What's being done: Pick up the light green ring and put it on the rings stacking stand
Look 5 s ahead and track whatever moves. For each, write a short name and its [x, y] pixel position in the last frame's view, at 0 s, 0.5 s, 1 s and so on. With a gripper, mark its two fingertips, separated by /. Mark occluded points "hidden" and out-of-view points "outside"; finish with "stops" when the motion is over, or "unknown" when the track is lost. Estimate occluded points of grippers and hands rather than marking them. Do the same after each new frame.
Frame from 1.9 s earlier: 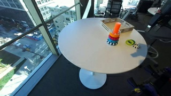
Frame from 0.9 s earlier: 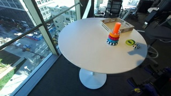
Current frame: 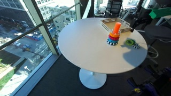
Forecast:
gripper: [142, 30]/[132, 32] [139, 31]/[130, 33] [139, 33]/[130, 35] [139, 36]/[130, 38] [137, 37]/[128, 39] [136, 40]/[127, 42] [136, 40]/[127, 43] [136, 41]/[127, 43] [135, 40]/[126, 43] [135, 41]/[126, 43] [133, 41]/[126, 43]

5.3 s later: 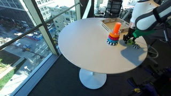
light green ring: [130, 42] [130, 38] [130, 31] [131, 25] [130, 22] [127, 20] [125, 21] [122, 22] [120, 23] [119, 23] [118, 24]
gripper: [133, 41]/[126, 43] [133, 38]/[126, 39] [134, 31]/[127, 32] [134, 26]/[127, 26] [134, 22]/[126, 22] [131, 21]/[124, 20] [127, 23]/[120, 22] [123, 25]/[116, 24] [123, 25]/[115, 24] [123, 23]/[115, 23] [123, 24]/[115, 24]

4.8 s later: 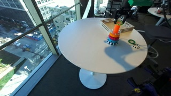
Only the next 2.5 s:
light green ring: [119, 23] [118, 25] [116, 28] [115, 30] stops
gripper: [123, 23]/[115, 24] [122, 25]/[115, 25] [125, 25]/[115, 26] [129, 24]/[119, 26] [136, 23]/[126, 25] [148, 18]/[137, 21]

